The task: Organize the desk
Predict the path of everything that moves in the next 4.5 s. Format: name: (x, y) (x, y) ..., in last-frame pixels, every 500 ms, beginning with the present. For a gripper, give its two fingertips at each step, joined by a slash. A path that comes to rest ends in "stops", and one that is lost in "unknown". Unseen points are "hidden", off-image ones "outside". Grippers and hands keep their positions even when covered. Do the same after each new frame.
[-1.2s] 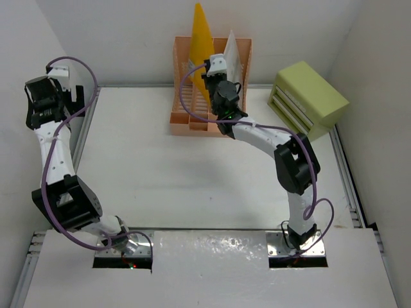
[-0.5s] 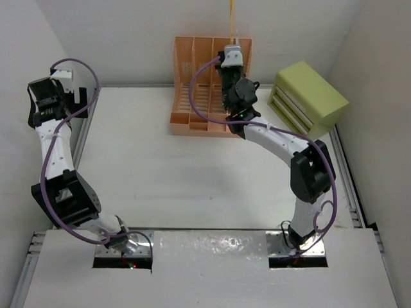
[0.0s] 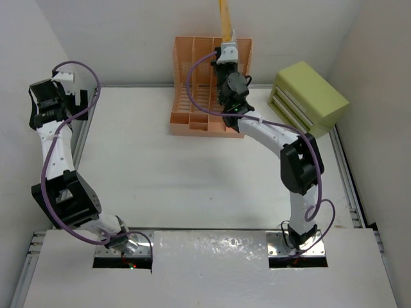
yellow folder: (226, 44) (227, 40) (223, 42) (223, 42) (219, 51) (216, 61) (215, 65) (215, 69) stops
robot's left gripper: (54, 108)/(82, 110) (55, 111)/(83, 114) (55, 111)/(83, 113) (56, 113)/(84, 115) (56, 112)/(84, 115) (57, 114)/(84, 117) (58, 116)/(86, 119) (76, 120)/(101, 125) (121, 144)/(141, 151) (118, 150)/(139, 156)
robot's right gripper: (225, 48)/(226, 48) (222, 42)/(223, 42) (218, 47)/(219, 47) (223, 40)/(224, 40) (217, 47)/(218, 46) (217, 63)/(217, 63) (214, 85)/(229, 82) (251, 114)/(276, 110) (267, 161)/(290, 163) (271, 165)/(294, 170)

